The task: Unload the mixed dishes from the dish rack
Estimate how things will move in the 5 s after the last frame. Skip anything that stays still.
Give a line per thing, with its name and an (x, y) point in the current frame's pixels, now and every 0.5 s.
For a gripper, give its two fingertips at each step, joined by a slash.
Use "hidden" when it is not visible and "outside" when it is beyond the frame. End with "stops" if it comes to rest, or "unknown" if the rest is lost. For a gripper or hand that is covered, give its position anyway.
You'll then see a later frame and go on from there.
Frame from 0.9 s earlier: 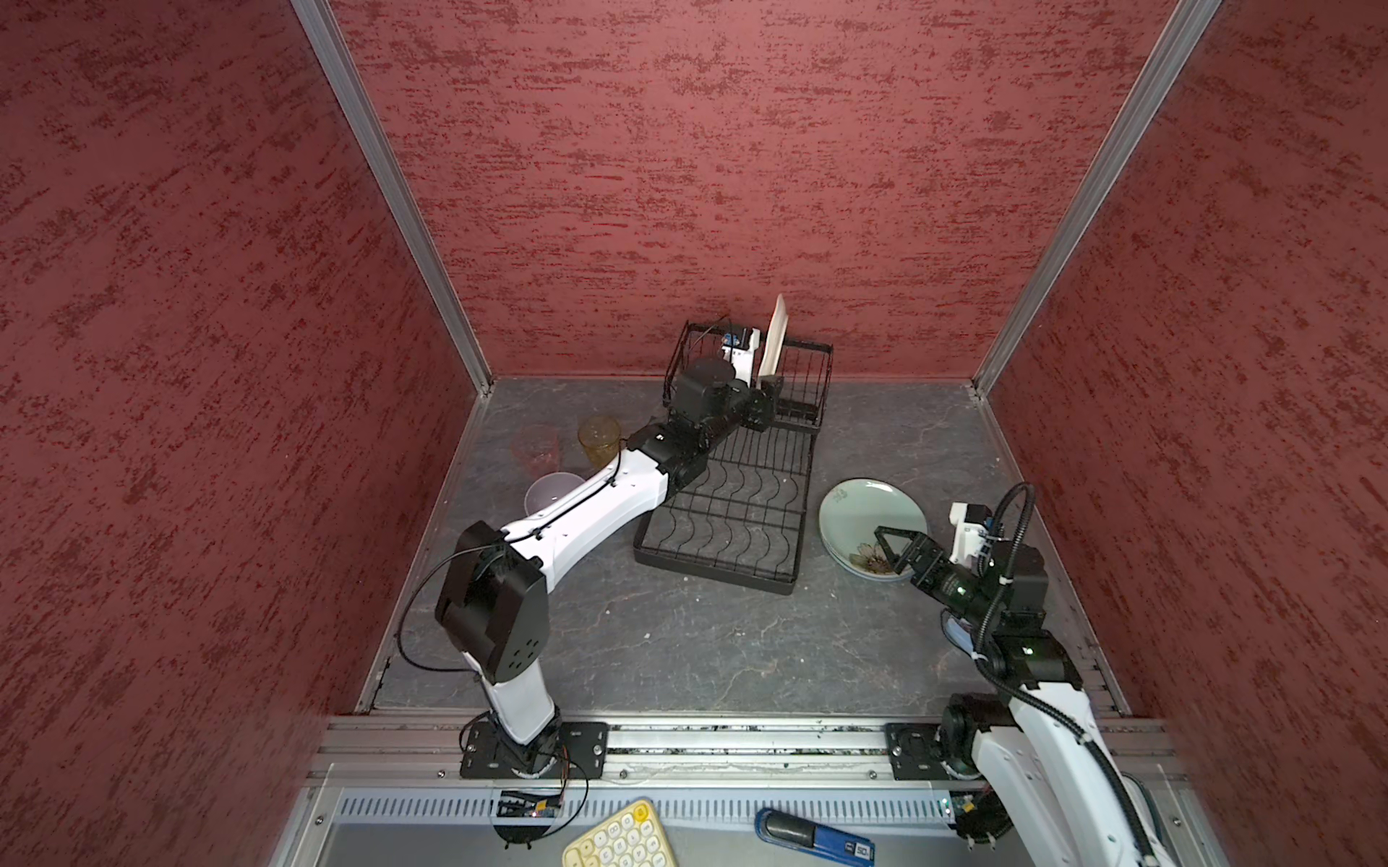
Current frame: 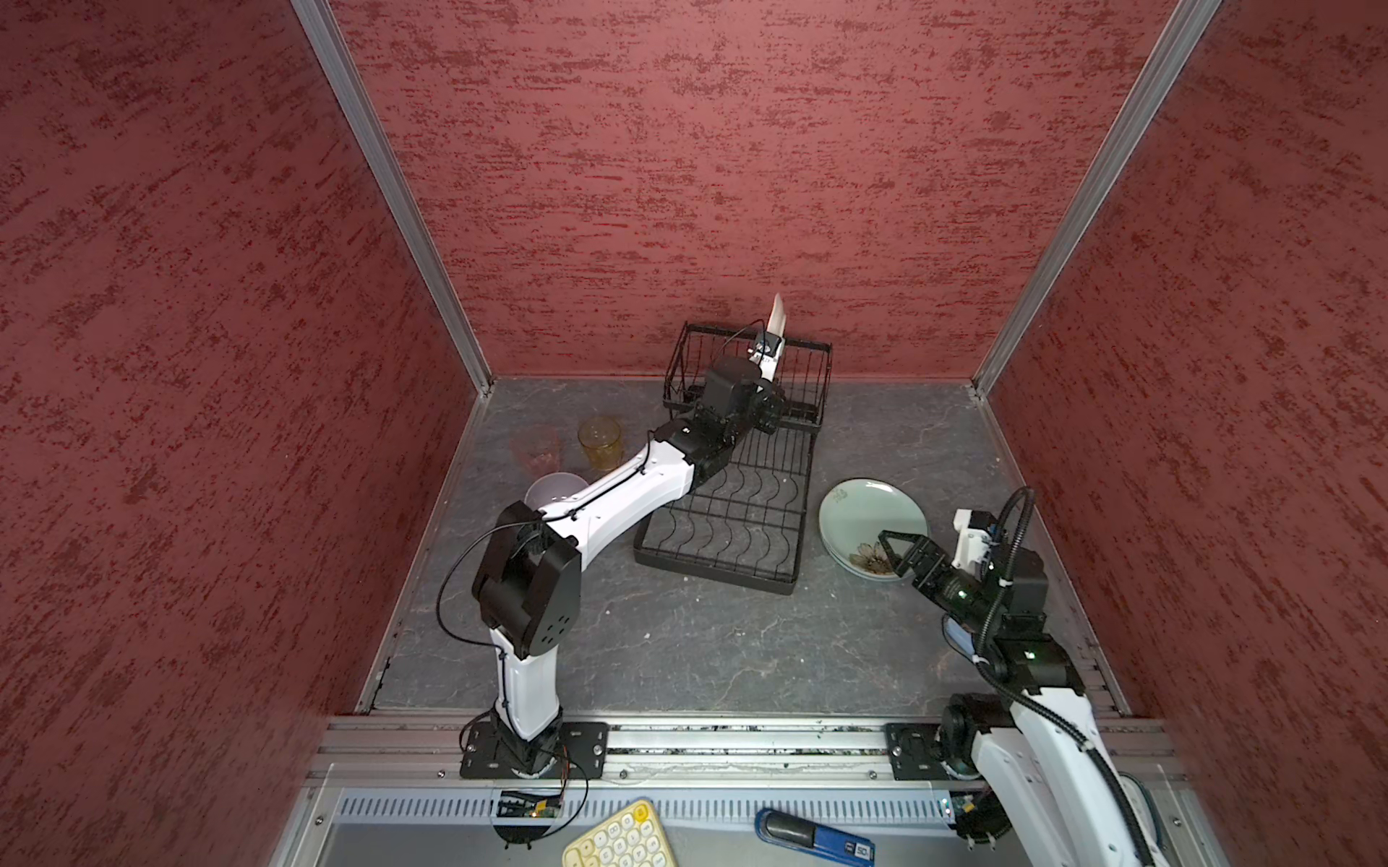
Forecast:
cream floral plate: (774, 342) (797, 343) (819, 344) (833, 357) (815, 420) (811, 460) (812, 490) (816, 517) (834, 522) (851, 524) (852, 526)
robot's left gripper: (769, 377)/(775, 380) (777, 377)/(784, 381) (798, 371)/(805, 377) (819, 401)/(826, 408) (801, 461)/(808, 468) (794, 492)/(799, 499) (793, 519)/(797, 525) (794, 545)/(797, 551) (818, 541)/(820, 547) (831, 545)/(832, 551) (833, 528)/(839, 559)
robot's right gripper: (880, 536)/(908, 558) (879, 536)/(907, 560) (881, 537)/(910, 561) (886, 531)/(916, 558) (882, 522)/(909, 550) (877, 512)/(898, 540) (874, 499)/(888, 526) (880, 495)/(890, 521) (875, 507)/(888, 532) (877, 516)/(883, 528) (877, 536)/(879, 540)

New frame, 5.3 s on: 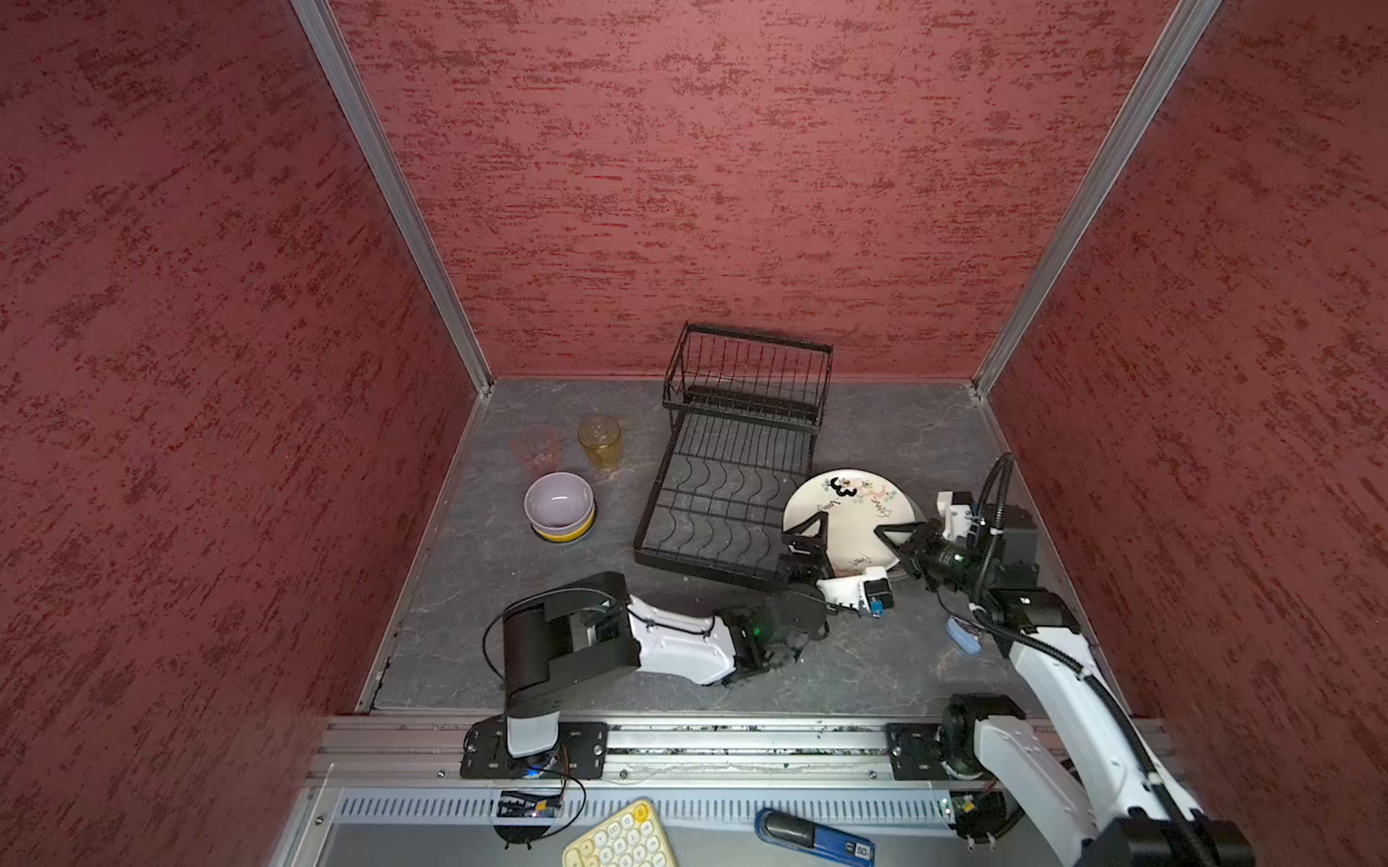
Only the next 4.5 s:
cream floral plate: (852, 525) (873, 514) (885, 515) (878, 525) stops
robot's left gripper: (824, 514)/(841, 557) (767, 502)/(803, 545) (717, 494)/(767, 531) (703, 496)/(756, 531) (683, 492)/(737, 523) (556, 470)/(616, 468) (537, 489)/(592, 481) stops
robot's right gripper: (877, 529)/(879, 533) (909, 521)/(911, 526) (913, 522)/(915, 527) (902, 529)/(911, 544) (899, 512)/(937, 545) (914, 487)/(962, 507) (930, 491)/(984, 511) (937, 488)/(991, 510) (918, 482)/(972, 497) (920, 480)/(973, 495)

